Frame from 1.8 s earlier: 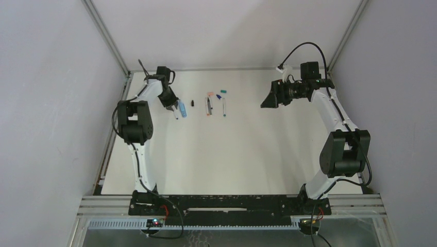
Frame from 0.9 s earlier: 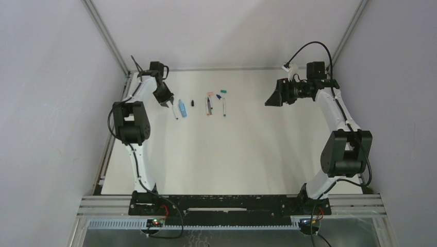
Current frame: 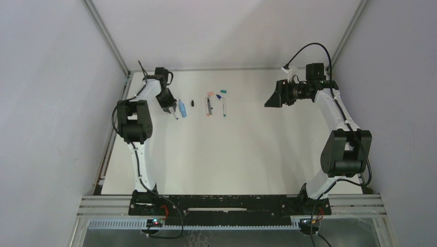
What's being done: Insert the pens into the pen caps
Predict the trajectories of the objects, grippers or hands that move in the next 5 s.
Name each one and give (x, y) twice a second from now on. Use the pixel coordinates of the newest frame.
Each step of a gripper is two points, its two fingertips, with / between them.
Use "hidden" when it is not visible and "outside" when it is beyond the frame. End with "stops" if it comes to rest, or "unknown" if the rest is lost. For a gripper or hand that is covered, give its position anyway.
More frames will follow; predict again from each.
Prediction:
white pen with blue tip: (175, 113) (175, 113) (174, 113) (177, 119) (188, 120) (203, 111) (220, 98) (233, 87) stops
robot's left gripper: (171, 113)/(175, 111) (173, 110)/(176, 109) (173, 117)/(175, 115) (176, 118)/(177, 118) (181, 128)/(182, 128) (211, 111)/(211, 110) (231, 96)/(232, 96) (234, 94)/(235, 93) (234, 92)/(235, 92) (229, 90)/(233, 89) (226, 88)/(230, 88)
robot's right gripper: (265, 104)/(273, 102) (266, 104)/(274, 102) (271, 102)/(279, 100) (272, 101)/(280, 99) (268, 103)/(275, 101) (249, 115)/(253, 111) (241, 104)/(244, 97) (233, 99)/(236, 94) (232, 98)/(233, 97) (234, 96)/(234, 96) (239, 101)/(239, 101)

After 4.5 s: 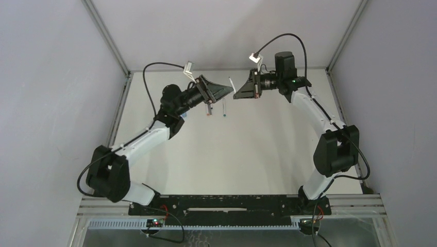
white pen with blue tip: (233, 85) (234, 89) (234, 91) (233, 85) (231, 76) (230, 74) (230, 74) (249, 85) (263, 98) (266, 98) (269, 96)
robot's left gripper: (228, 89)/(232, 89) (226, 88)/(230, 88) (232, 88)/(234, 88) (234, 86)/(234, 86) (228, 70)/(228, 70) (227, 68)/(227, 68) (228, 68)/(228, 68) (210, 77)/(216, 74) (213, 96)/(220, 94) (212, 96)/(218, 92) (216, 95)/(219, 92)
robot's right gripper: (235, 96)/(235, 96) (238, 101)/(238, 101) (236, 102)/(236, 102) (236, 100)/(236, 99) (236, 89)/(237, 85) (228, 84)/(228, 81) (227, 81)/(227, 81) (249, 92)/(249, 92) (264, 107)/(264, 106) (267, 105)/(267, 105) (270, 103)/(270, 103)

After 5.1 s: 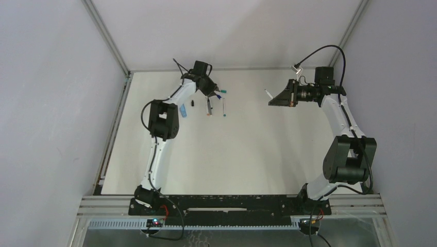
robot's left gripper: (216, 94)/(219, 91) (216, 94)/(218, 93) (218, 95)/(219, 94) (219, 105)/(221, 104) (214, 101)/(218, 98) (218, 97)/(222, 94) (219, 100)/(222, 98) (221, 101)/(223, 99) (220, 103)/(222, 103) (215, 109)/(219, 108) (219, 101)/(224, 98)

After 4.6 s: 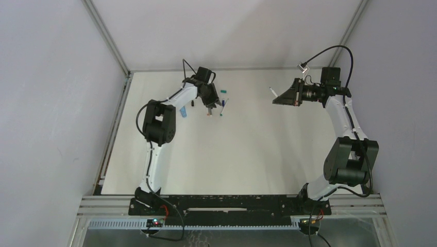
white pen with blue tip: (274, 93) (274, 93) (275, 93) (275, 93) (275, 93) (274, 94) (270, 96) (268, 100) (264, 106) stops
dark blue pen cap: (223, 103) (223, 103) (223, 103) (222, 106) (216, 114) (209, 128) (204, 135) stops
robot's left gripper: (217, 107)/(221, 105) (219, 101)/(224, 98) (221, 103)/(224, 101) (222, 104)/(224, 103) (216, 112)/(218, 111) (209, 128)/(211, 128) (202, 131)/(208, 131) (191, 114)/(208, 114) (196, 126)/(209, 125) (202, 125)/(212, 126) (203, 128)/(211, 129)
robot's right gripper: (274, 101)/(274, 101) (274, 101)/(274, 101) (275, 101)/(275, 101) (275, 101)/(275, 101) (275, 101)/(275, 101) (274, 101)/(274, 101) (269, 104)/(269, 104) (268, 108)/(268, 108) (264, 112)/(264, 112) stops

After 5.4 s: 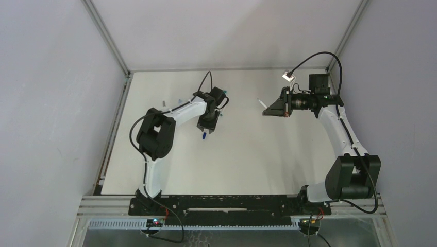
white pen with blue tip: (264, 105) (264, 105) (264, 105) (264, 105) (265, 103) (265, 99) (254, 110) (235, 114) stops
dark blue pen cap: (204, 135) (204, 135) (204, 135) (204, 135) (205, 130) (207, 112) (202, 83) (212, 85) (218, 93) (222, 98) (224, 99)
robot's left gripper: (204, 131)/(210, 133) (204, 133)/(209, 134) (203, 135)/(207, 136) (204, 134)/(207, 135) (205, 134)/(206, 135) (211, 106)/(212, 107) (201, 79)/(201, 79) (208, 83)/(208, 83) (215, 91)/(215, 92) (221, 96)/(220, 96) (222, 96)/(222, 97)
robot's right gripper: (264, 112)/(264, 112) (264, 112)/(264, 112) (264, 112)/(264, 112) (264, 112)/(264, 112) (264, 112)/(264, 112) (267, 101)/(267, 101) (252, 112)/(252, 112) (230, 116)/(230, 116) stops

